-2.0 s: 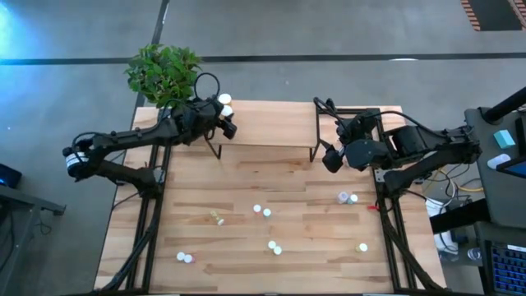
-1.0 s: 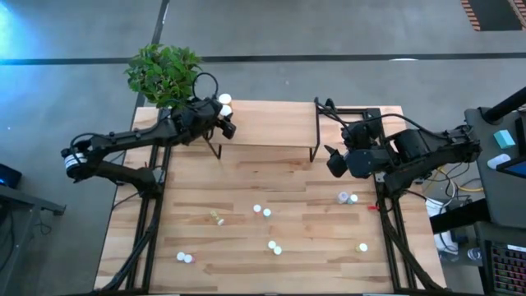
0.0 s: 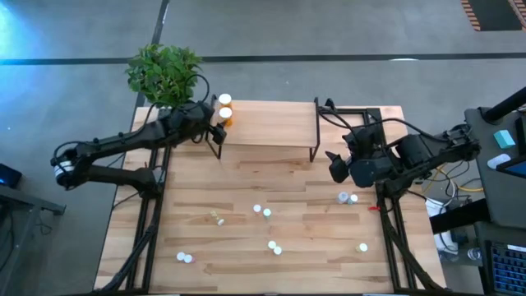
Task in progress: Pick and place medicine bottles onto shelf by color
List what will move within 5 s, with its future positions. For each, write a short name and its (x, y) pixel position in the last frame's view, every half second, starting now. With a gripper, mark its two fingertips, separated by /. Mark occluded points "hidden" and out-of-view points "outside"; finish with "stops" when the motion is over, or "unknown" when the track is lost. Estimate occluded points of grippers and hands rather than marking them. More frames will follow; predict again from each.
robot's left gripper: (215, 111)/(227, 121) (216, 116)/(226, 127) (220, 119)/(229, 132) (241, 139)/(245, 155) (266, 157)/(268, 174) (274, 150)/(275, 169) (275, 140)/(273, 158) (297, 140)/(297, 159) (309, 147)/(311, 163) (308, 150)/(311, 165) (303, 153)/(307, 167)
robot's right gripper: (326, 153)/(341, 138) (325, 163)/(341, 151) (330, 177)/(344, 163) (329, 198)/(340, 184) (340, 204)/(350, 190) (347, 202)/(358, 189) (344, 206)/(358, 194) (345, 207)/(354, 191) (349, 201)/(357, 185) (346, 205)/(351, 190) (341, 206)/(346, 194)

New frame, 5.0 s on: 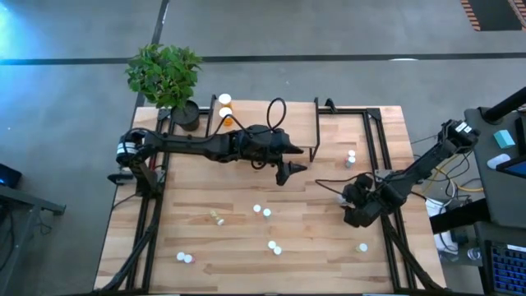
pale lavender medicine bottle: (341, 199) (339, 202) (316, 187) (307, 191) (301, 193) (301, 194) (300, 190) (299, 176) (300, 164) (305, 156) (304, 156)
robot's left gripper: (303, 153)/(307, 167) (304, 149)/(307, 163) (304, 152)/(307, 167) (300, 156)/(303, 171) (300, 156)/(302, 171) (300, 157)/(302, 173) (299, 150)/(300, 167) (306, 137)/(309, 155) (303, 148)/(305, 166) (292, 138)/(295, 156) (304, 137)/(306, 156)
robot's right gripper: (341, 206)/(346, 194) (335, 205)/(338, 199) (312, 190)/(314, 183) (301, 196)/(303, 189) (299, 197)/(302, 186) (298, 197)/(299, 188) (297, 194)/(298, 188) (297, 177)/(298, 171) (297, 173)/(297, 166) (300, 161)/(302, 153) (298, 160)/(300, 152)

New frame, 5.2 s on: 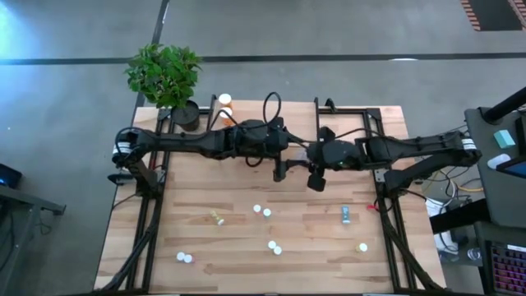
pale lavender medicine bottle: (302, 156) (304, 157) (304, 155) (305, 150) (284, 145) (254, 140) (227, 132) stops
robot's left gripper: (304, 143)/(306, 161) (305, 146)/(307, 163) (307, 149)/(308, 162) (306, 146)/(307, 153) (291, 139)/(294, 146) (252, 135)/(256, 141) (226, 127)/(231, 132) (228, 125)/(233, 130) (225, 125)/(232, 132) (223, 123)/(231, 130) (220, 127)/(227, 134)
robot's right gripper: (298, 162)/(300, 155) (300, 162)/(301, 155) (301, 163)/(303, 156) (302, 157)/(307, 148) (307, 153)/(315, 140) (312, 142)/(322, 130) (301, 144)/(311, 133) (300, 145)/(309, 134) (299, 148)/(309, 137) (311, 159)/(320, 147) (334, 179)/(340, 168)

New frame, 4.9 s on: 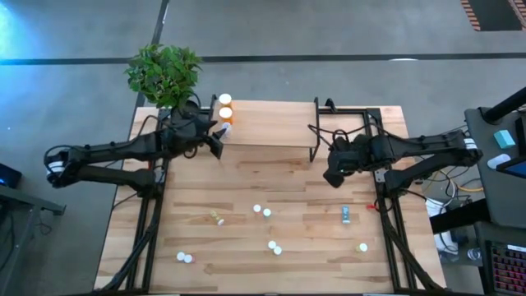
small white-capped bottle: (277, 250) (277, 250) (277, 250) (277, 250) (277, 250) (277, 250) (276, 250) (275, 251) (277, 249) (284, 233) (293, 203)
robot's left gripper: (218, 123)/(226, 129) (235, 144)/(241, 153) (270, 153)/(274, 164) (284, 173)/(289, 185) (272, 161)/(278, 173) (252, 189)/(255, 202) (248, 199)/(251, 211) (247, 198)/(251, 211) (246, 202)/(250, 213) (254, 204)/(257, 216) (280, 199)/(284, 211)
robot's right gripper: (332, 166)/(340, 156) (340, 210)/(344, 197) (335, 226)/(338, 213) (338, 244)/(336, 230) (330, 247)/(329, 234) (296, 262)/(297, 249) (277, 261)/(279, 249) (272, 253)/(275, 241) (273, 250)/(275, 244) (283, 234)/(284, 228) (290, 209)/(291, 204)

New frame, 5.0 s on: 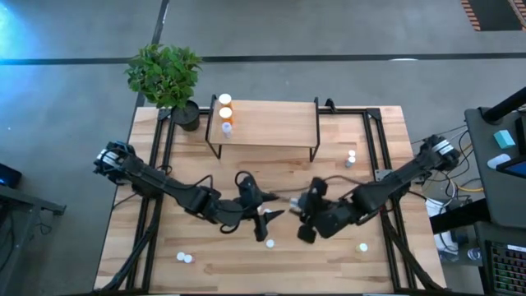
small white-capped bottle: (293, 203) (295, 200) (283, 210) (282, 208) (281, 206) (280, 204) (277, 183) (265, 143) (257, 115) (254, 98) (251, 90)
robot's left gripper: (280, 199)/(284, 211) (288, 192)/(291, 207) (290, 198)/(291, 213) (289, 200)/(290, 209) (289, 198)/(290, 205) (289, 197)/(290, 203) (289, 185)/(290, 191) (270, 130)/(274, 134) (260, 111)/(264, 115) (258, 91)/(261, 95) (254, 84)/(257, 88)
robot's right gripper: (290, 209)/(291, 204) (290, 205)/(291, 200) (279, 214)/(280, 208) (278, 211)/(280, 205) (278, 211)/(280, 203) (278, 209)/(281, 201) (288, 199)/(291, 187) (316, 167)/(322, 156) (322, 129)/(330, 119) (326, 100)/(336, 93) (325, 78)/(335, 74)

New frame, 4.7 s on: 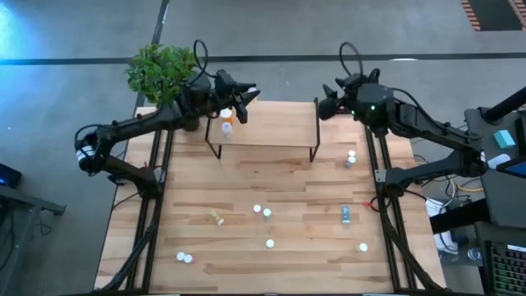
small white-capped bottle: (252, 92) (250, 89) (254, 93) (254, 101) (249, 104) (246, 103) (246, 103) (246, 99) (241, 91) (249, 94) (251, 98)
robot's left gripper: (256, 86)/(259, 90) (255, 83)/(257, 88) (256, 81)/(259, 85) (258, 95)/(261, 99) (251, 97)/(254, 100) (248, 97)/(252, 100) (248, 98)/(251, 101) (249, 94)/(253, 98) (238, 78)/(244, 80) (247, 91)/(254, 92) (248, 92)/(255, 92)
robot's right gripper: (324, 86)/(334, 81) (321, 80)/(332, 76) (333, 92)/(343, 87) (338, 101)/(347, 95) (338, 101)/(348, 95) (336, 100)/(346, 94) (335, 100)/(345, 94) (335, 100)/(345, 94) (336, 99)/(346, 92) (338, 96)/(347, 87) (345, 92)/(355, 84)

